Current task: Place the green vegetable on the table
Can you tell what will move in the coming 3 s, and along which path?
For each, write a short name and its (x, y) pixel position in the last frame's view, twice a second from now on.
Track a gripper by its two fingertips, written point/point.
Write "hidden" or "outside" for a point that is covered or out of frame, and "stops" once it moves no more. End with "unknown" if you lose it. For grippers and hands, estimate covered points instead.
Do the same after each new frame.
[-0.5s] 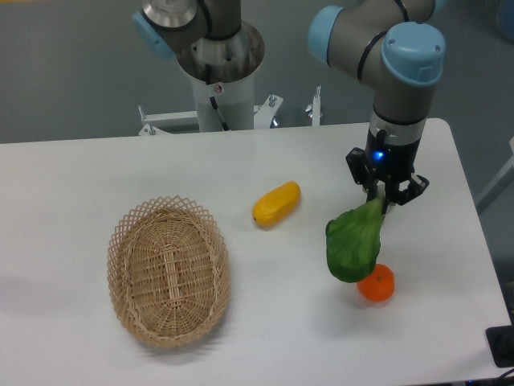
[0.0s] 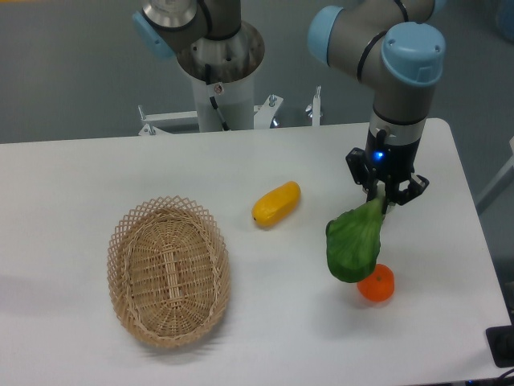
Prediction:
green bok choy: (357, 234) (353, 256) (349, 278) (320, 312) (300, 310) stops
gripper: (385, 210)/(369, 202) (385, 211)/(369, 203) (376, 244)/(358, 237) (342, 285)/(327, 278) (324, 282)/(308, 273) (347, 290)/(306, 268) (394, 276)/(349, 254)

